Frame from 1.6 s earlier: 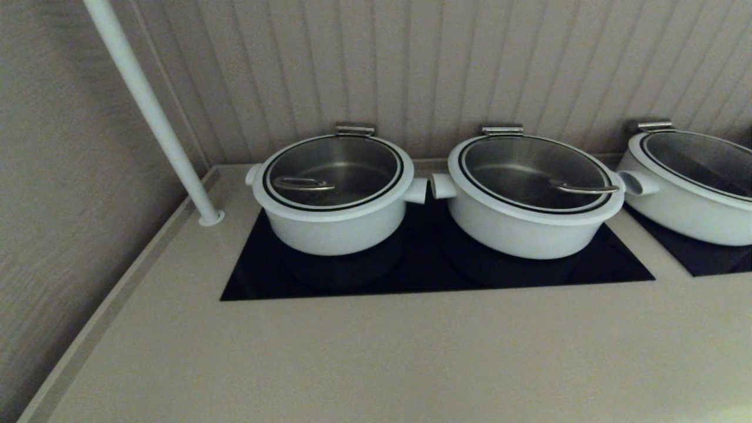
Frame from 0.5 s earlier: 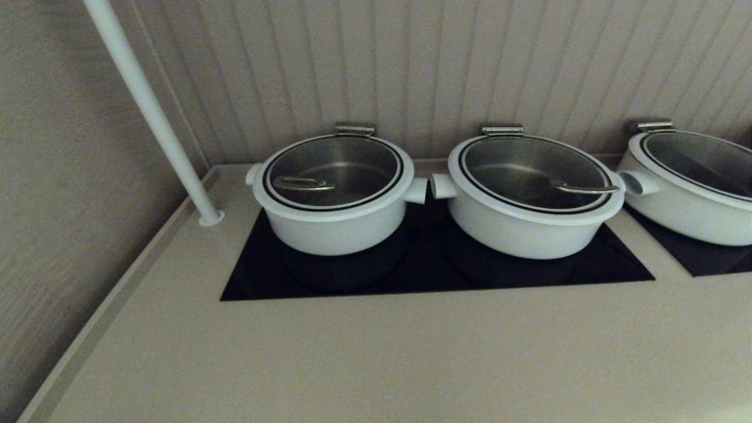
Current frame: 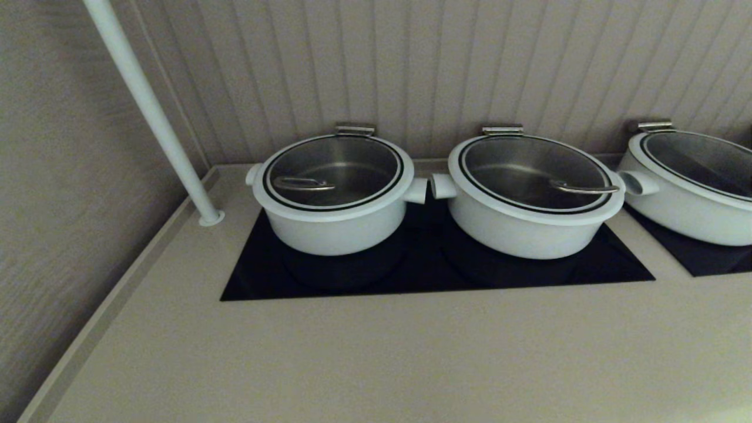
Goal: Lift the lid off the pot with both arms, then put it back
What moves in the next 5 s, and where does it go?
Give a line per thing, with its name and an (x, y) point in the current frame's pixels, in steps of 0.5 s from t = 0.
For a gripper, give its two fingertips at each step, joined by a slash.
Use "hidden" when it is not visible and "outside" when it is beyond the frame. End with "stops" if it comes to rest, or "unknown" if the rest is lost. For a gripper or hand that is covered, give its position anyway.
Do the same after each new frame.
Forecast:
robot's left gripper: outside outside outside (53, 303)/(56, 306) (170, 308)/(172, 310) (217, 276)/(218, 278) (253, 241)/(254, 242) (277, 227)/(278, 228) (295, 210)/(297, 211) (306, 198)/(308, 199) (310, 196)/(311, 197)

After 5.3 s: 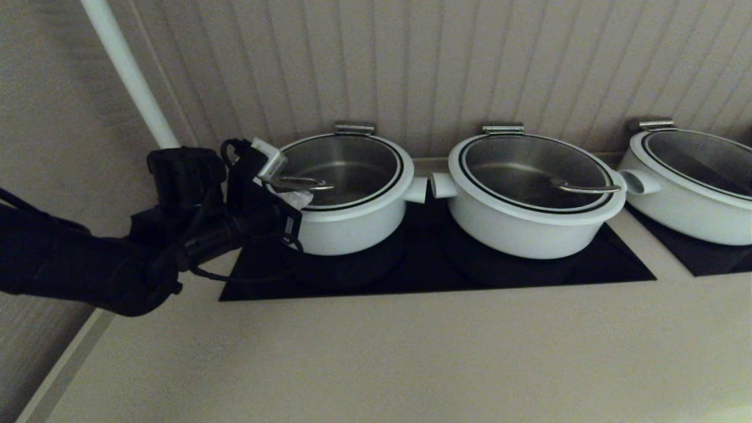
white-rimmed glass pot lid: (334, 175) (334, 172) (334, 166) (334, 162) stops
robot's left gripper: (311, 194)/(313, 195) (310, 182)/(312, 183) (310, 164)/(311, 164) (309, 156)/(311, 157) (309, 156)/(310, 157) (308, 154)/(309, 154) (309, 155)/(310, 155) (309, 156)/(311, 157) (309, 156)/(311, 157) (309, 154)/(310, 155) (309, 145)/(311, 146)
robot's right gripper: outside outside outside outside outside outside (713, 328)/(716, 327) (605, 270)/(607, 268) (496, 241)/(497, 238) (423, 221)/(424, 219) (401, 221)/(402, 219)

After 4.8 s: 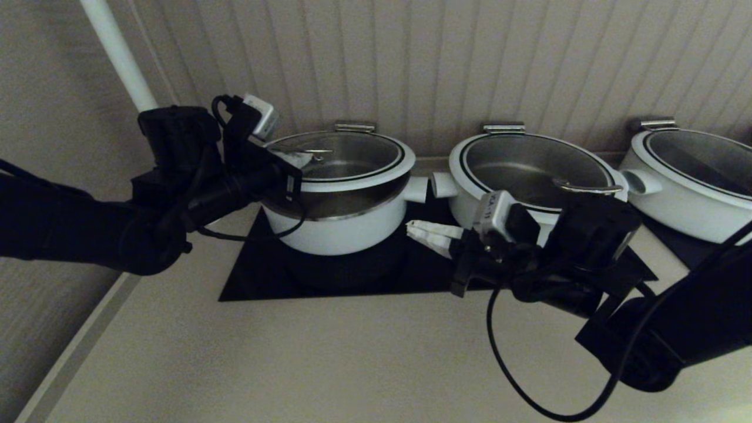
robot's left gripper: (309, 150)/(311, 151) (310, 144)/(311, 144) (310, 144)/(312, 145) (310, 142)/(311, 143) (307, 136)/(308, 137) (306, 135)/(308, 136) (306, 135)/(308, 135) (306, 134)/(308, 134) (306, 133)/(308, 133) (306, 136)/(307, 137) (302, 152)/(303, 152)
robot's right gripper: (406, 224)/(408, 222) (396, 216)/(397, 213) (385, 204)/(386, 203) (378, 205)/(379, 204) (372, 195)/(373, 194) (368, 184)/(370, 183) (366, 181)/(367, 180) (361, 180)/(363, 178) (357, 173)/(358, 172) (357, 165)/(358, 163) (359, 161)/(361, 160)

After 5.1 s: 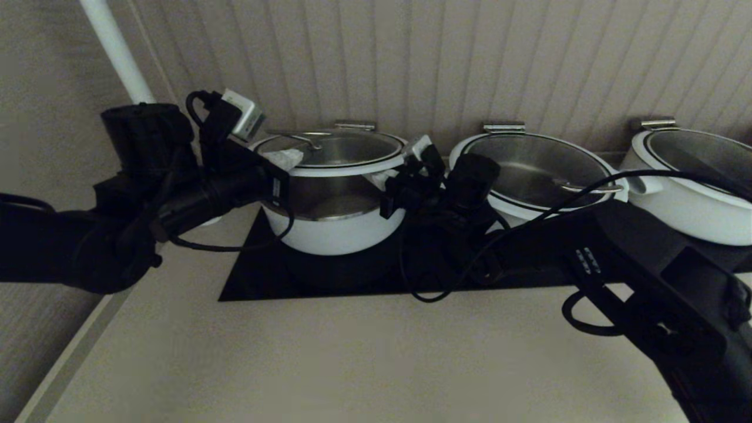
white-rimmed glass pot lid: (331, 152) (331, 149) (330, 146) (330, 143) (330, 143) (330, 140) (329, 136) (329, 135) stops
robot's left gripper: (300, 152)/(302, 153) (294, 152)/(296, 153) (282, 160)/(284, 161) (261, 153)/(263, 154) (248, 149)/(250, 150) (223, 182)/(225, 183) (190, 215)/(193, 216) (167, 262)/(170, 263) (145, 310)/(147, 311) (116, 336)/(119, 336) (58, 370)/(61, 370)
robot's right gripper: (360, 161)/(362, 159) (361, 158)/(362, 157) (364, 153)/(365, 152) (364, 152)/(365, 150) (365, 151)/(367, 150) (370, 146)/(371, 145) (371, 143)/(373, 142) (372, 143)/(373, 141) (371, 143)/(373, 142) (372, 139)/(374, 138) (372, 134)/(373, 133)

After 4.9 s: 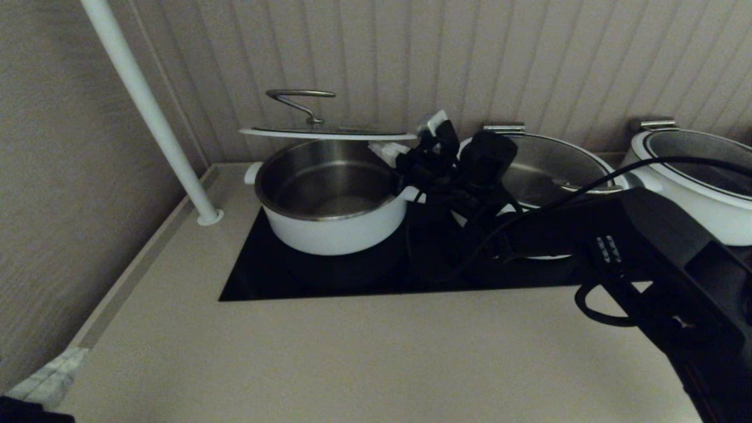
robot's left gripper: (76, 354)/(79, 354) outside outside (31, 364)/(34, 364) (90, 255)/(93, 256) (146, 180)/(148, 180) (209, 176)/(211, 176) (261, 167)/(263, 168) (278, 155)/(280, 155) (284, 148)/(286, 149) (282, 146)/(284, 146)
robot's right gripper: (372, 134)/(373, 133) (372, 135)/(373, 133) (370, 133)/(371, 132) (369, 134)/(371, 133) (369, 135)/(370, 134) (368, 135)/(370, 134) (368, 132)/(370, 131) (368, 130)/(369, 129) (366, 130)/(368, 129) (360, 130)/(362, 129) (353, 131)/(354, 130)

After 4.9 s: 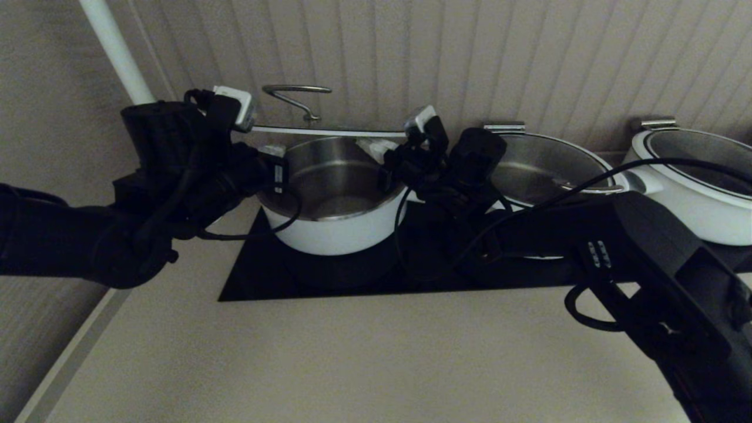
robot's left gripper: (283, 148)/(284, 148) (280, 134)/(282, 134) (282, 137)/(283, 137) (282, 137)/(284, 138) (282, 137)/(284, 138) (280, 136)/(282, 137) (279, 136)/(281, 136) stops
robot's right gripper: (354, 131)/(355, 129) (348, 130)/(349, 129) (341, 138)/(343, 137) (344, 149)/(346, 148) (352, 160)/(354, 158) (371, 176)/(373, 175) (435, 157)/(437, 156) (551, 172)/(552, 171) (596, 194)/(599, 193) (656, 268)/(658, 267) (673, 290)/(676, 290)

